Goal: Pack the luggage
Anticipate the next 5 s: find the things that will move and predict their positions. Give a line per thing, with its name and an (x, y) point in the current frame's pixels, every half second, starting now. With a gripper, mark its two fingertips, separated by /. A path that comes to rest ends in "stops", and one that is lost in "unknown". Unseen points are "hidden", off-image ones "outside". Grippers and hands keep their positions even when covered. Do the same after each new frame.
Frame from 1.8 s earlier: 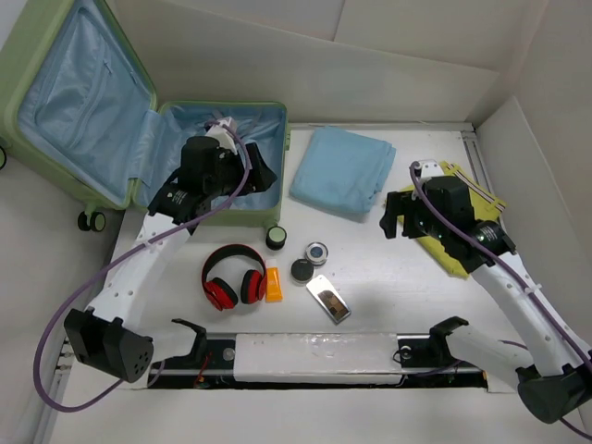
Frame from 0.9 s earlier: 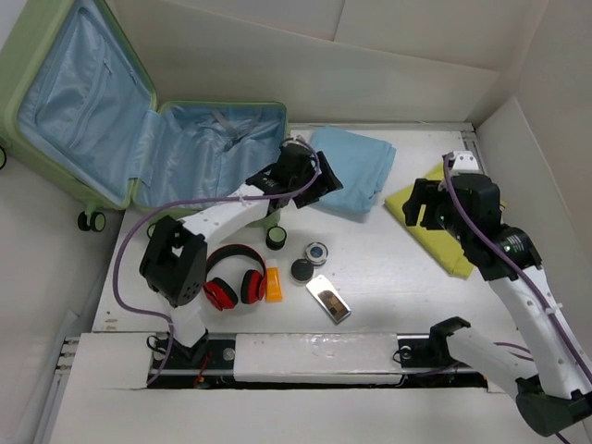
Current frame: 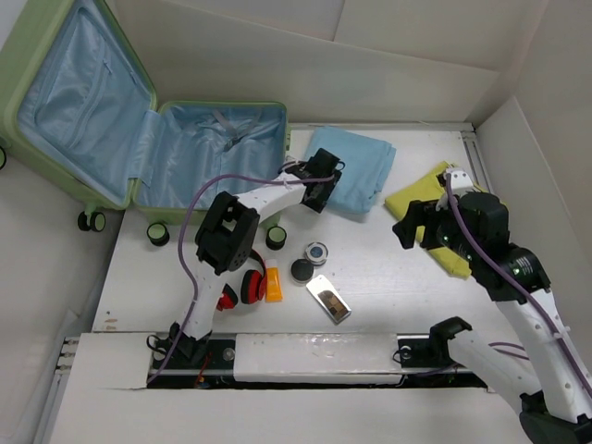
folded blue cloth: (343, 170) (343, 170) (344, 170) (350, 162) (313, 142) (242, 144) (222, 164) (215, 165) stops
robot's left gripper: (325, 203)/(337, 181) (329, 221)/(343, 200) (336, 210)/(345, 187) (340, 192)/(341, 189) (326, 124)/(329, 122) (202, 144)/(204, 142) (173, 155)/(192, 136) (339, 158)/(365, 154) (397, 217)/(416, 211) (386, 203)/(387, 202) (368, 196)/(383, 188)
robot's right gripper: (395, 226)/(422, 221) (396, 231)/(423, 224) (394, 246)/(419, 234) (395, 249)/(421, 235) (392, 227)/(419, 215) (375, 216)/(401, 204) (382, 209)/(412, 203) (436, 178)/(436, 178) (428, 195)/(447, 197) (415, 206)/(433, 206) (404, 210)/(423, 208)

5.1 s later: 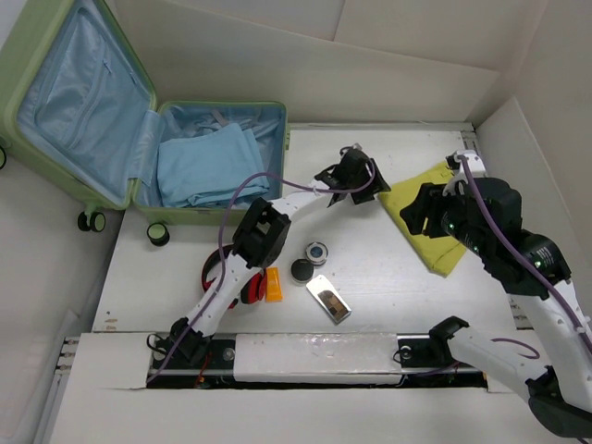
folded yellow garment: (436, 216) (431, 215) (405, 209) (405, 209) (407, 208) (414, 206) (332, 175) (228, 139) (213, 158) stops
robot's left gripper: (374, 197)/(388, 189) (383, 196)/(385, 195) (329, 186)/(344, 177) (350, 225)/(368, 219) (367, 216)/(380, 206) (381, 209)/(383, 208) (326, 151)/(328, 150) (187, 134)/(189, 132) (165, 161)/(180, 143) (223, 195)/(246, 182) (177, 158)/(199, 140)
robot's right gripper: (404, 210)/(423, 208) (401, 212)/(420, 210) (393, 216)/(411, 213) (391, 218)/(410, 213) (396, 220)/(415, 215) (397, 219)/(416, 214) (397, 214)/(416, 209) (391, 212)/(411, 208) (368, 225)/(388, 218) (313, 263)/(327, 252) (266, 258)/(278, 250)

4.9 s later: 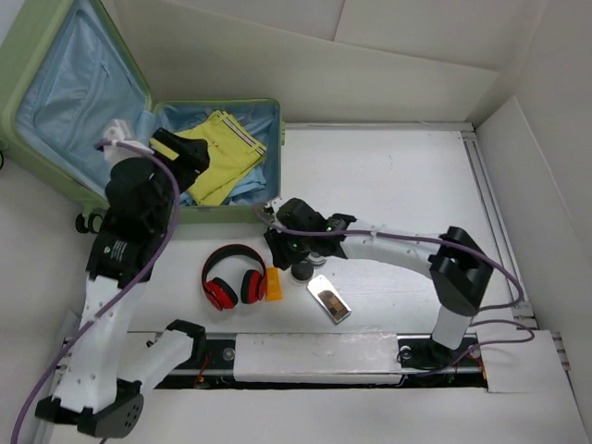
red and black headphones: (234, 277) (235, 277) (220, 263) (226, 183) (231, 144) stops
round jar with black lid: (302, 271) (302, 271) (302, 271) (302, 271) (302, 271) (302, 271) (302, 271) (302, 271) (302, 271) (279, 252) (220, 202)
robot's left gripper: (182, 160)/(205, 141) (190, 171)/(213, 155) (176, 159)/(200, 143) (181, 149)/(205, 135) (230, 207)/(255, 198) (268, 240)/(293, 237) (309, 259)/(336, 263) (292, 265)/(321, 266) (289, 270)/(315, 270) (294, 252)/(315, 252) (188, 161)/(205, 149)
robot's right gripper: (275, 263)/(286, 256) (258, 260)/(269, 255) (253, 262)/(254, 262) (233, 127)/(249, 126) (300, 167)/(306, 167) (330, 216)/(348, 210) (342, 241)/(364, 233) (351, 251)/(374, 242) (348, 253)/(371, 244) (348, 251)/(371, 242) (337, 247)/(359, 237)

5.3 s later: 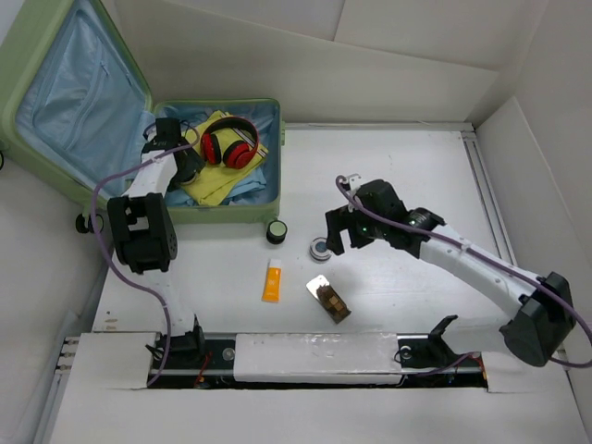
small round silver compact: (321, 249) (321, 249) (321, 249) hidden (268, 193) stops
orange tube with white cap: (272, 280) (272, 280) (272, 280) (272, 280) (272, 280) (272, 280) (273, 280) (275, 258) (258, 167) (260, 193) (259, 193)
rectangular eyeshadow palette: (328, 299) (328, 299) (328, 299) (328, 299) (328, 299) (328, 299) (328, 299) (328, 299) (328, 299) (328, 299) (306, 274)
robot's left gripper: (178, 185)/(198, 171) (170, 170)/(196, 151) (192, 207)/(217, 191) (198, 210)/(224, 199) (220, 243)/(245, 235) (272, 256)/(302, 256) (267, 276)/(293, 273) (279, 272)/(283, 272) (228, 157)/(251, 146) (223, 180)/(250, 169) (201, 151)/(227, 135)
robot's right gripper: (327, 245)/(353, 233) (313, 244)/(338, 232) (312, 253)/(329, 244) (264, 168)/(284, 159) (268, 177)/(292, 168) (340, 217)/(350, 213) (351, 250)/(371, 241) (351, 254)/(371, 244) (343, 262)/(367, 250) (330, 304)/(351, 286) (319, 302)/(331, 292)

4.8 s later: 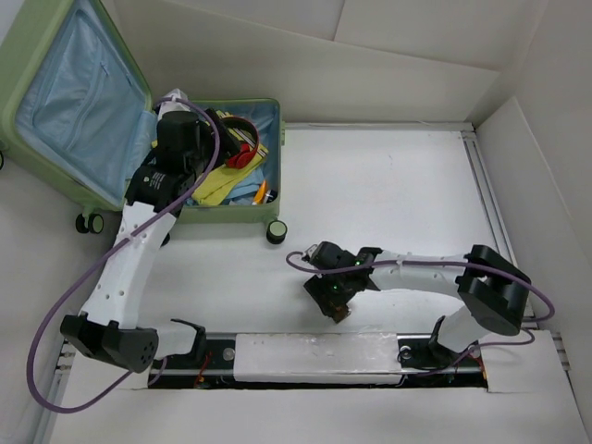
green hard-shell suitcase: (135, 124) (135, 124) (135, 124) (135, 124) (135, 124) (137, 123) (139, 123) (192, 145) (205, 150) (207, 150) (227, 155)
rectangular eyeshadow palette: (328, 299) (268, 232) (237, 188) (241, 187) (241, 187) (241, 187) (241, 187) hidden hidden hidden hidden
robot's left gripper: (211, 156)/(237, 141) (167, 119)/(193, 98) (120, 135)/(144, 105) (74, 178)/(93, 143) (42, 179)/(59, 146) (40, 161)/(51, 141) (57, 154)/(58, 151) (287, 196)/(317, 198) (186, 123)/(207, 102) (99, 117)/(112, 84) (146, 149)/(155, 125)
robot's right gripper: (324, 312)/(339, 298) (265, 238)/(278, 227) (263, 212)/(286, 197) (315, 266)/(327, 248) (320, 284)/(328, 263) (319, 283)/(329, 264) (324, 281)/(335, 262) (319, 277)/(333, 257) (327, 238)/(332, 233) (268, 150)/(292, 139) (281, 155)/(301, 151)

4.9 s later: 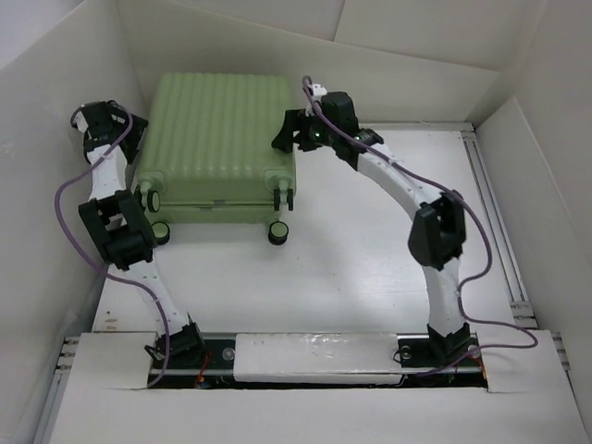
green hard-shell suitcase: (218, 154) (304, 169) (312, 172) (317, 175) (312, 174) (303, 176) (301, 179) (318, 175) (323, 173) (323, 173) (314, 169)
robot's left gripper: (141, 149)/(150, 126) (235, 187)/(254, 169) (196, 106)/(220, 79) (212, 126)/(223, 105) (233, 155)/(244, 137) (217, 237)/(240, 221) (213, 222)/(235, 207) (231, 209)/(250, 194) (218, 203)/(228, 196) (236, 203)/(245, 196) (240, 200)/(243, 198)
robot's right gripper: (274, 146)/(293, 142) (357, 171)/(384, 167) (415, 157)/(418, 157) (405, 211)/(405, 211) (376, 194)/(376, 194) (360, 135)/(366, 135) (371, 160)/(373, 159) (368, 241)/(368, 241) (362, 241)/(362, 241) (361, 248)/(362, 248) (358, 224)/(358, 224)

